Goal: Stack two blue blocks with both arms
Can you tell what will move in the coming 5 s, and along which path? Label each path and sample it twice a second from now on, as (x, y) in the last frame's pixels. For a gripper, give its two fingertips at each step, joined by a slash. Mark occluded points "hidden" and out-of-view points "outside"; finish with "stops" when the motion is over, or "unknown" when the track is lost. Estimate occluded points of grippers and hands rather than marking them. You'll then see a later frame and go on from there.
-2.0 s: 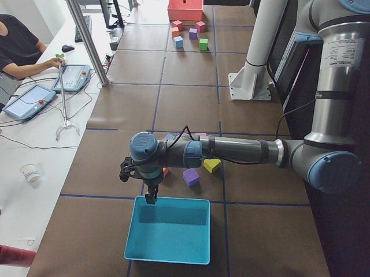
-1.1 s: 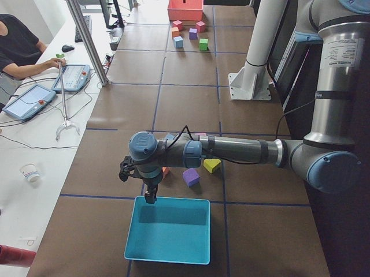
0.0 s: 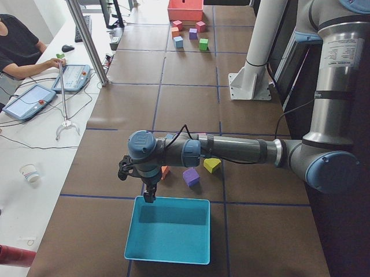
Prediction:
light blue block: (178, 42) (178, 42) (178, 42) (178, 42) (178, 42) (178, 42) (178, 42) (178, 43) (176, 39) (174, 42) (173, 55)
robot's right gripper: (183, 4)/(184, 0) outside (173, 7)/(172, 4) (174, 23)/(173, 18) (178, 35)/(177, 30) (181, 42)/(179, 36) (181, 45)/(179, 39) (179, 46)/(177, 41) (176, 42)/(175, 38) (172, 40)/(171, 37) (172, 58)/(172, 54)

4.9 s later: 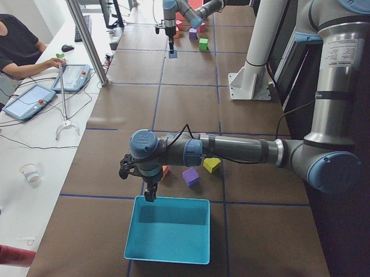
light blue block: (173, 53) (175, 68) (176, 80) (177, 81) stops
robot's left gripper: (155, 198)/(160, 177) (155, 198)/(160, 178) (155, 198)/(160, 178) (155, 198)/(160, 178) (153, 194)/(158, 174) (150, 174)/(157, 155) (155, 140)/(163, 126) (160, 142)/(167, 128) (164, 148)/(171, 136) (166, 148)/(172, 135) (167, 148)/(174, 135)
robot's right gripper: (172, 54)/(172, 51) (174, 75)/(175, 71) (175, 82)/(176, 78) (176, 85)/(177, 78) (173, 82)/(174, 75) (166, 63)/(168, 57) (164, 39)/(166, 33) (163, 20)/(162, 14) (165, 10)/(163, 4) (165, 7)/(163, 1) (165, 7)/(164, 1)

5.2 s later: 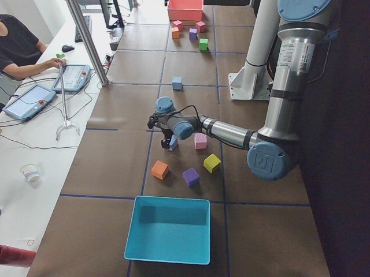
light blue block: (170, 142) (170, 138) (169, 133) (165, 110) (167, 88) (170, 71) (173, 72) (174, 74) stops
robot's left gripper: (169, 148)/(175, 135) (169, 147)/(175, 137) (169, 137)/(173, 130) (166, 113)/(169, 106) (169, 85)/(170, 79) (171, 72)/(172, 67) (174, 74)/(175, 68) (176, 77)/(177, 71) (175, 78)/(176, 72) (175, 78)/(176, 70) (175, 74)/(176, 65)
robot's right gripper: (166, 7)/(164, 1) (167, 6)/(166, 1) (171, 4)/outside (177, 2)/outside (184, 3)/outside (189, 4)/outside stops

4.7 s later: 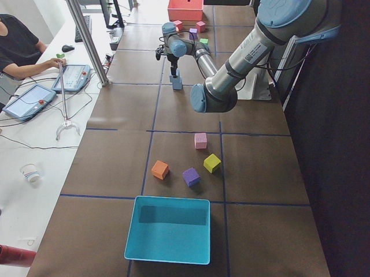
robot's left gripper: (175, 78)/(176, 69) (176, 71)/(177, 61) (178, 74)/(179, 64) (164, 100)/(168, 88) (158, 143)/(164, 128) (160, 192)/(166, 172) (165, 207)/(169, 185) (167, 210)/(171, 188) (166, 213)/(171, 192) (165, 212)/(169, 190) (164, 211)/(168, 190)

